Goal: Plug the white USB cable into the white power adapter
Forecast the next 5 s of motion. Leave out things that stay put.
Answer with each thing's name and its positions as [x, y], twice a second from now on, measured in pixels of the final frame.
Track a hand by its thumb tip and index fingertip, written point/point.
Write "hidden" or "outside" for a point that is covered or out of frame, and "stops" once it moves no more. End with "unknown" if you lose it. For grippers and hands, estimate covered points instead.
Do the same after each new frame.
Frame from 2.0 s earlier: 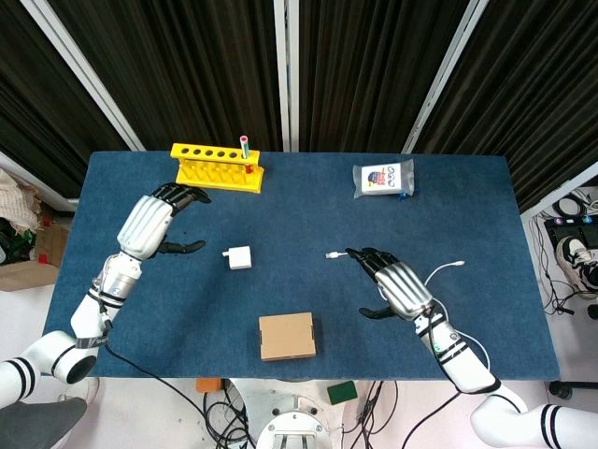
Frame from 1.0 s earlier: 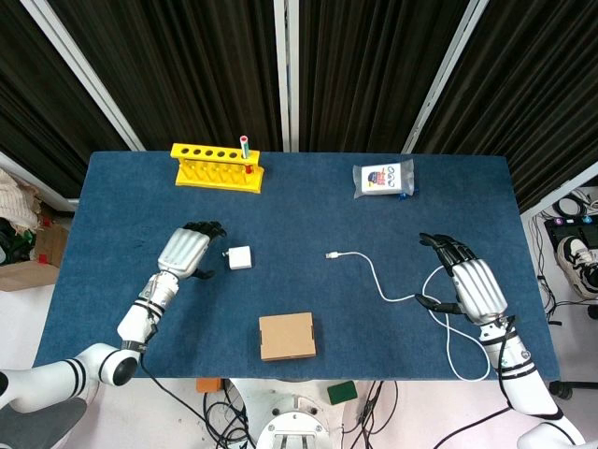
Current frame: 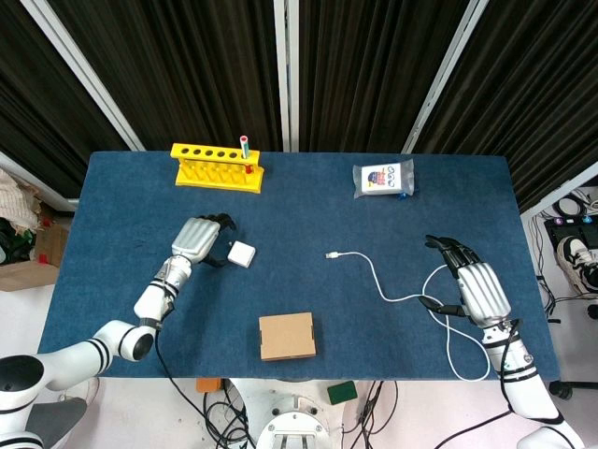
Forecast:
left robot hand: [225, 264]/[235, 228] [228, 267]/[241, 233] [232, 267]/[243, 236] [235, 268]/[245, 239] [235, 267]/[243, 240] [237, 261]/[241, 235] [232, 260]/[235, 233] [230, 263]/[232, 235] [228, 265]/[230, 237] stops
right robot hand: [419, 297]/[425, 243] [420, 299]/[427, 246] [422, 300]/[429, 248] [422, 300]/[431, 248] [424, 301]/[433, 249] [419, 297]/[425, 243] [390, 279]/[390, 242] [352, 263]/[347, 235] [339, 263]/[334, 242] [337, 260]/[332, 244] [335, 258]/[331, 246]

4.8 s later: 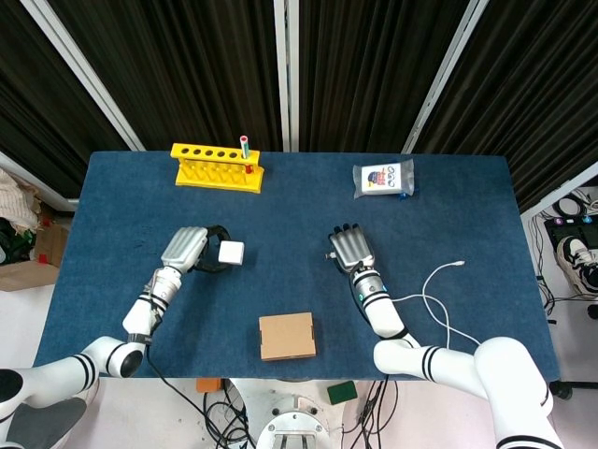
white power adapter: [231, 253] [230, 253] [229, 250] [229, 246] [236, 234] [244, 226] [254, 222] [261, 220] [266, 222] stops
white USB cable: [425, 307] [425, 307] [426, 304] [427, 301] [423, 302] [415, 302] [406, 300] [401, 299] [398, 298] stops
left robot hand: [227, 267]/[229, 239] [226, 267]/[228, 239] [225, 265]/[228, 237] [224, 261]/[228, 233] [229, 249]/[235, 221] [239, 241]/[243, 213] [249, 237]/[251, 208] [258, 235]/[258, 206] [263, 236]/[264, 208] stops
right robot hand: [335, 259]/[332, 246] [334, 257]/[330, 246] [339, 246]/[335, 235] [344, 238]/[341, 225] [331, 242]/[326, 229] [318, 237]/[311, 223] [305, 232]/[298, 218] [296, 229]/[289, 216] [292, 228]/[287, 214] stops

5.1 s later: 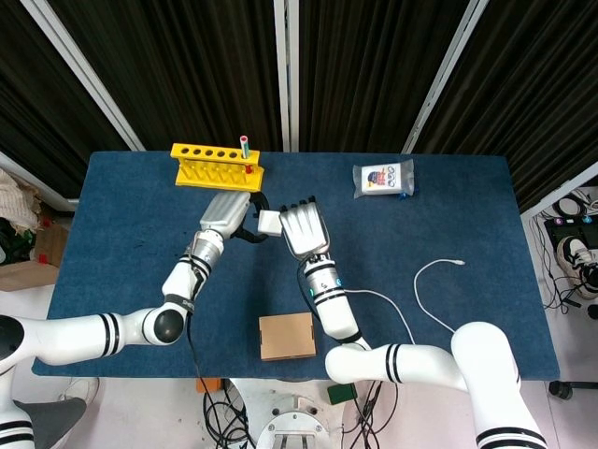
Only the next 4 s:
white power adapter: [269, 223] [269, 224] [269, 224] [272, 224] [273, 224] [264, 226] [249, 230] [241, 237] [241, 239]
white USB cable: [395, 298] [395, 298] [394, 298] [394, 298] [394, 298] [391, 296] [382, 287] [373, 283] [372, 286]
left robot hand: [267, 237]/[268, 209] [267, 238]/[268, 210] [267, 238]/[269, 210] [270, 239]/[271, 210] [271, 239]/[272, 210] [260, 241]/[263, 213] [242, 246]/[248, 217] [231, 251]/[242, 221] [207, 246]/[215, 214]
right robot hand: [288, 228]/[283, 215] [288, 228]/[283, 215] [286, 228]/[281, 215] [286, 228]/[282, 214] [287, 228]/[282, 213] [298, 225]/[288, 198] [325, 225]/[311, 191] [364, 235]/[351, 198] [384, 255]/[378, 203]

